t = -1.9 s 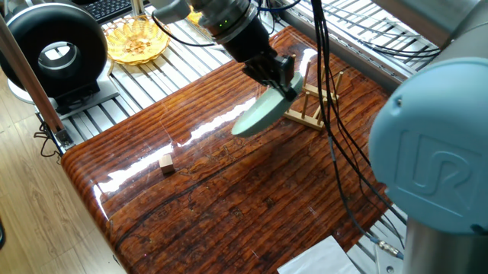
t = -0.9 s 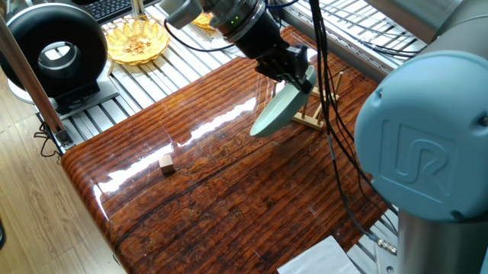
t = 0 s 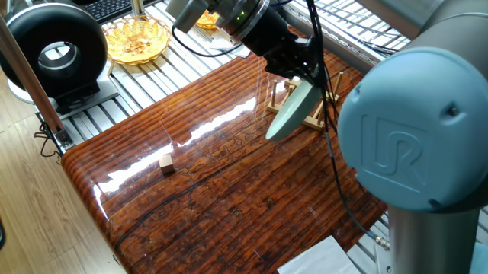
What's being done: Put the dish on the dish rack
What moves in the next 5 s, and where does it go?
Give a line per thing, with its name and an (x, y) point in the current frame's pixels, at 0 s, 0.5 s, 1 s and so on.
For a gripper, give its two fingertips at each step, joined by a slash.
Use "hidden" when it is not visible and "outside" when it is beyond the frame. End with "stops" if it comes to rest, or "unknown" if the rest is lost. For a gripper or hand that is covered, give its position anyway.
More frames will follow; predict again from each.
pale green dish: (296, 105) (304, 104) (314, 100) (319, 97) (323, 95) (325, 94) (325, 94) (325, 92) (324, 91) (321, 92) (317, 95)
gripper: (325, 85)/(325, 85) (333, 77)/(333, 77) (339, 69)/(339, 69) (343, 64)/(343, 64) (347, 62)/(347, 62) (352, 61)/(351, 61) (354, 65)/(353, 65) (353, 64)/(353, 64) (350, 65)/(349, 65) (346, 72)/(345, 72) (343, 77)/(343, 77)

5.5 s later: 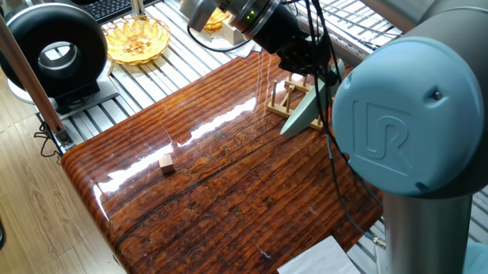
pale green dish: (313, 98) (310, 99) (311, 99) (307, 101) (303, 104) (292, 109) (287, 110) (280, 111) (271, 113) (269, 112) (272, 100)
gripper: (337, 84)/(337, 84) (335, 86)/(335, 86) (336, 85)/(336, 85) (337, 84)/(336, 84) (330, 90)/(330, 90) (315, 100)/(315, 100) (310, 102)/(310, 102) (302, 105)/(302, 105) (295, 108)/(294, 108) (290, 109)/(290, 109) (294, 83)/(294, 83)

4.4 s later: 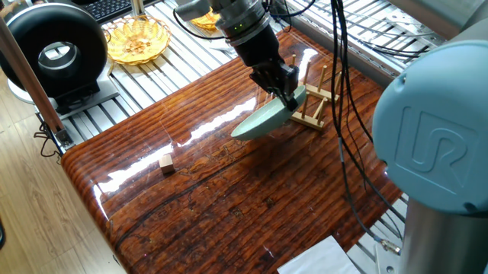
pale green dish: (269, 113) (270, 105) (281, 82) (295, 74) (309, 66) (321, 60) (332, 55) (334, 59) (335, 62) (338, 61) (339, 61)
gripper: (292, 110)/(292, 110) (290, 100)/(290, 100) (304, 68)/(304, 68) (324, 45)/(323, 45) (340, 38)/(339, 38) (356, 30)/(356, 30) (367, 23)/(367, 23) (370, 26)/(369, 27) (371, 29)/(370, 29) (373, 27)/(373, 28) (375, 28)/(375, 29)

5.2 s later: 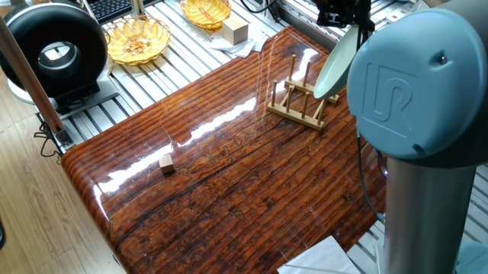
pale green dish: (339, 62) (337, 62) (335, 62) (335, 63) (336, 66) (338, 68) (339, 69) (340, 70) (341, 71) stops
gripper: (374, 30)/(374, 30) (372, 30)/(371, 30) (369, 31)/(369, 31) (370, 33)/(370, 33) (371, 36)/(370, 36) (374, 37)/(374, 38) (376, 38)/(375, 38) (376, 40)/(376, 40) (377, 40)/(377, 40) (379, 39)/(378, 39) (381, 36)/(380, 37)

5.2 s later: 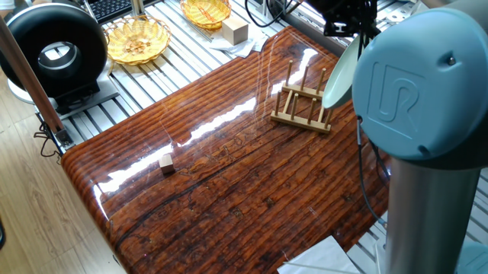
gripper: (381, 36)/(381, 36) (382, 35)/(382, 35) (381, 34)/(381, 34) (379, 36)/(378, 36) (377, 38)/(377, 38) (376, 40)/(375, 41) (374, 43)/(373, 43) (373, 44)/(373, 45) (373, 44)/(373, 44) (371, 44)/(371, 44) (369, 44)/(368, 45)

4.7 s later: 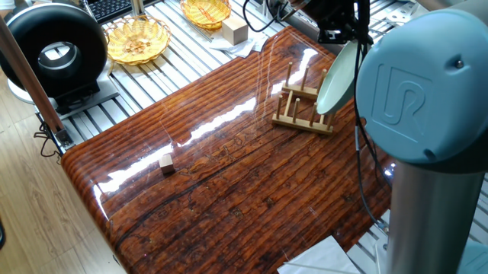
pale green dish: (339, 77) (338, 77) (337, 77) (336, 77) (334, 77) (334, 77) (333, 77) stops
gripper: (370, 44)/(370, 45) (368, 44)/(368, 44) (364, 44)/(364, 44) (363, 44)/(363, 44) (363, 42)/(363, 43) (361, 43)/(360, 44) (363, 42)/(360, 45) (364, 43)/(361, 45) (363, 42)/(359, 44) (361, 40)/(358, 43) (361, 40)/(354, 45)

